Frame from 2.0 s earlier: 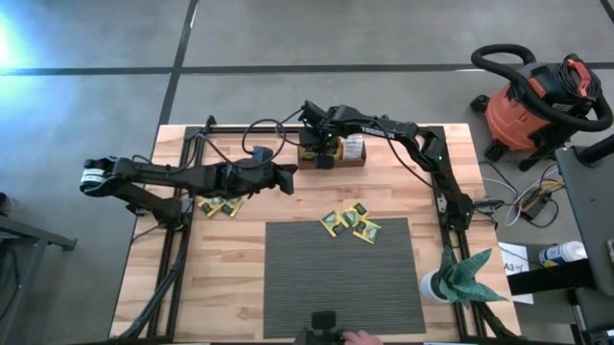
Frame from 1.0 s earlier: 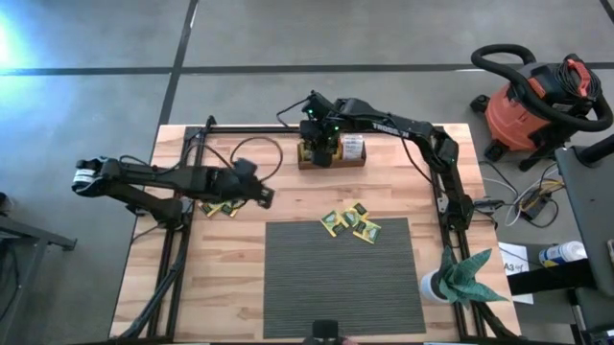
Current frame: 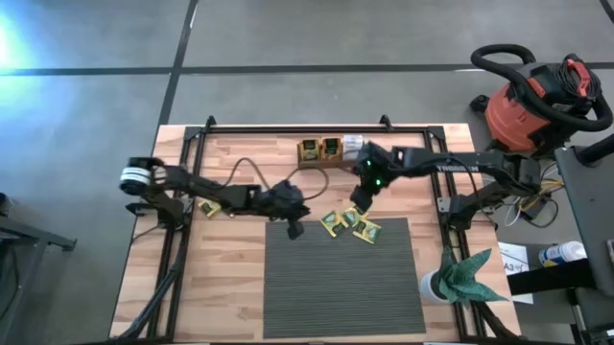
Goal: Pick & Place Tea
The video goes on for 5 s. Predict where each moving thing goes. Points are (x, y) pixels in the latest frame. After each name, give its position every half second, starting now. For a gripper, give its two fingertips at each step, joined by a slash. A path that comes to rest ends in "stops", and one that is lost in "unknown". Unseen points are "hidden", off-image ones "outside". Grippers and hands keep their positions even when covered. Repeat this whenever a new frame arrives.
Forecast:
green and yellow tea packet: (334, 223) (334, 223) (333, 225) (332, 226) (332, 227) (332, 227) (331, 226) (332, 213) (335, 201) hidden hidden
robot's left gripper: (308, 210)/(309, 212) (327, 215)/(327, 217) (325, 221)/(325, 223) (324, 223)/(324, 225) (324, 223)/(324, 225) (320, 221)/(321, 223) (319, 222)/(320, 224) (320, 216)/(320, 218) (325, 200)/(326, 202) (330, 193)/(330, 196) (326, 186)/(327, 188)
robot's right gripper: (350, 199)/(352, 196) (349, 221)/(353, 220) (345, 232)/(352, 230) (332, 225)/(339, 223) (339, 229)/(344, 228) (336, 235)/(344, 234) (333, 233)/(338, 232) (338, 220)/(338, 220) (351, 202)/(351, 202) (340, 194)/(340, 194) (342, 193)/(342, 193)

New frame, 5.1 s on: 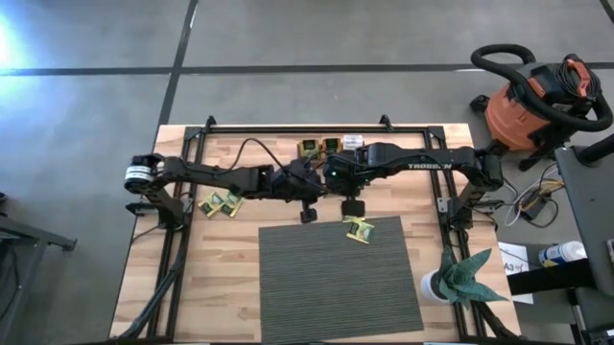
green and yellow tea packet: hidden hidden hidden (333, 205) (333, 207) (334, 208) hidden hidden (312, 152) stops
robot's left gripper: (327, 189)/(328, 191) (325, 188)/(325, 191) (320, 190)/(321, 192) (324, 191)/(325, 194) (326, 192)/(326, 194) (326, 199)/(326, 201) (326, 203)/(327, 204) (322, 202)/(323, 204) (290, 171)/(292, 173) (273, 177)/(274, 178) (272, 178)/(274, 179)
robot's right gripper: (341, 191)/(341, 191) (335, 188)/(335, 188) (332, 186)/(332, 186) (348, 206)/(348, 201) (343, 219)/(340, 210) (338, 219)/(336, 210) (335, 209)/(333, 201) (332, 196)/(332, 195) (327, 154)/(327, 154) (309, 148)/(309, 148) (311, 154)/(311, 154)

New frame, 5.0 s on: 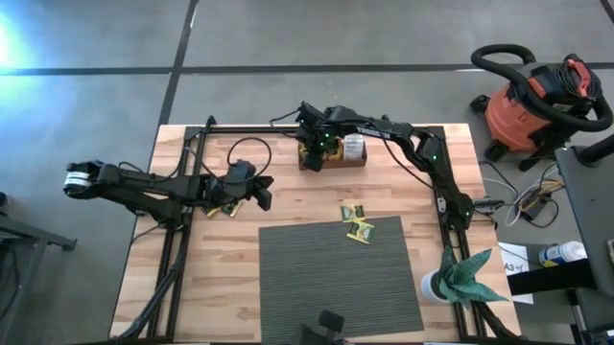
green and yellow tea packet: (352, 213) (352, 213) (352, 213) (352, 213) (352, 213) (352, 213) (353, 213) (352, 212) (349, 211) (335, 185) (321, 152)
robot's left gripper: (272, 178)/(274, 179) (272, 179)/(274, 180) (267, 193)/(268, 195) (287, 205)/(288, 207) (327, 213)/(328, 215) (337, 216)/(337, 218) (344, 217)/(344, 219) (343, 219)/(344, 221) (344, 214)/(345, 216) (329, 198)/(330, 200) (292, 180)/(294, 181)
robot's right gripper: (311, 154)/(311, 154) (313, 154)/(315, 150) (321, 147)/(322, 140) (353, 183)/(354, 179) (365, 204)/(370, 201) (363, 208)/(369, 206) (362, 209)/(368, 207) (358, 212)/(364, 210) (354, 207)/(354, 207) (344, 176)/(344, 176) (322, 146)/(322, 146)

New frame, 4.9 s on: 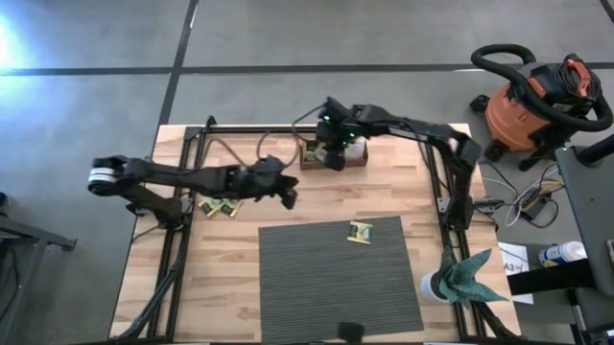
green and yellow tea packet: (360, 232) (360, 232) (360, 232) (360, 232) (360, 232) (360, 232) (360, 232) (360, 232) (360, 232) (359, 232) (345, 221)
robot's left gripper: (299, 179)/(300, 181) (282, 181)/(283, 182) (281, 179)/(283, 181) (281, 178)/(282, 179) (280, 179)/(281, 180) (266, 185)/(267, 186) (239, 205)/(241, 207) (260, 212)/(262, 212) (281, 219)/(282, 220) (295, 236)/(295, 238) (296, 239)/(297, 241)
robot's right gripper: (327, 150)/(327, 150) (312, 139)/(312, 139) (313, 144)/(313, 144) (315, 152)/(315, 152) (311, 148)/(310, 144) (311, 142)/(310, 134) (305, 147)/(306, 141) (313, 185)/(312, 179) (341, 211)/(343, 206) (365, 235)/(367, 230) (351, 230)/(352, 224)

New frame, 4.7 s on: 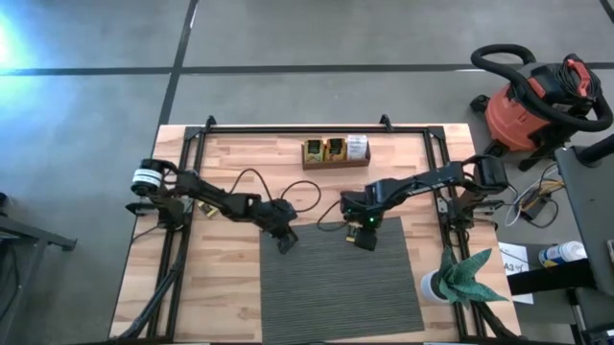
green and yellow tea packet: (359, 232) (336, 214) (318, 208) (318, 208) (317, 208) (316, 208) (315, 208) (312, 197) (304, 160) (312, 153) (313, 151)
robot's left gripper: (296, 239)/(297, 241) (297, 239)/(297, 240) (308, 230)/(309, 232) (298, 195)/(300, 196) (300, 201)/(305, 204) (305, 201)/(309, 202) (308, 207)/(313, 209) (312, 207)/(313, 207) (307, 150)/(307, 150) (315, 143)/(315, 143) (305, 156)/(305, 156)
robot's right gripper: (363, 238)/(364, 233) (339, 220)/(341, 214) (317, 206)/(319, 201) (329, 216)/(330, 212) (327, 216)/(328, 213) (325, 216)/(326, 213) (322, 215)/(323, 212) (320, 214)/(321, 210) (341, 184)/(343, 180) (351, 181)/(354, 177) (354, 184)/(356, 180)

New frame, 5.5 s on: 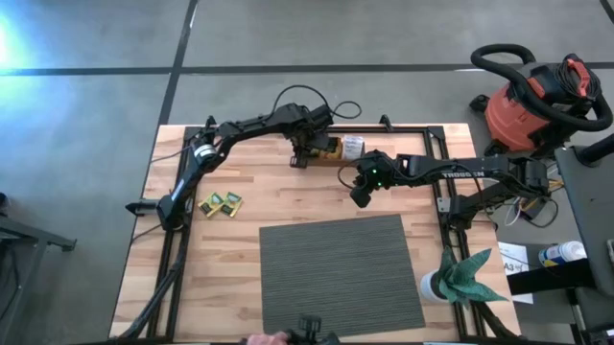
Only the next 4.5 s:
green and yellow tea packet: (230, 204) (230, 204) (230, 204) (230, 204) (230, 204) (243, 203) (266, 200) (277, 201) (287, 204) (290, 205)
robot's left gripper: (305, 149)/(305, 149) (308, 145)/(308, 149) (308, 133)/(308, 137) (278, 157)/(280, 161) (235, 205)/(239, 207) (238, 207)/(242, 209) (283, 200)/(285, 201) (262, 202)/(266, 203) (280, 207)/(283, 208) (273, 202)/(276, 203)
robot's right gripper: (353, 183)/(355, 180) (353, 183)/(355, 180) (354, 183)/(356, 180) (354, 184)/(356, 181) (352, 183)/(354, 180) (351, 184)/(353, 181) (351, 184)/(353, 181) (340, 188)/(342, 185) (314, 196)/(316, 193) (307, 205)/(308, 202)

